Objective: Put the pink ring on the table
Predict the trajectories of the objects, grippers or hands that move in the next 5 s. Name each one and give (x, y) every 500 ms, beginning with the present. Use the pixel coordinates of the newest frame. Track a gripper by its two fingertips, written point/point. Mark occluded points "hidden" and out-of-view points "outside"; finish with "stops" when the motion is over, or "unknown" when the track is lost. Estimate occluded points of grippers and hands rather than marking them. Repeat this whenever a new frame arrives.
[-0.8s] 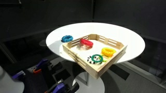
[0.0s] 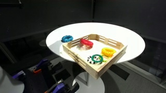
gripper: (44, 0)/outside outside (74, 2)/(70, 1) (84, 18)/(81, 16) (87, 31)/(85, 27) (87, 31)/(85, 28) (86, 33)/(84, 29) (89, 39)/(87, 35) (91, 45)/(89, 39) (88, 46)/(87, 41) (87, 47)/(87, 45)

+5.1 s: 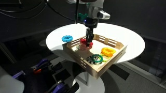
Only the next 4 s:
pink ring: (86, 42) (87, 37) (82, 35) (77, 34) (72, 33) (72, 34) (71, 35) stops
gripper: (87, 47)/(87, 45) (87, 41)/(87, 39) (84, 35)/(84, 33) (78, 33)/(77, 31) (73, 36)/(73, 35) (73, 39)/(71, 36) (75, 36)/(73, 32) (78, 31)/(75, 29) (80, 21)/(75, 20)

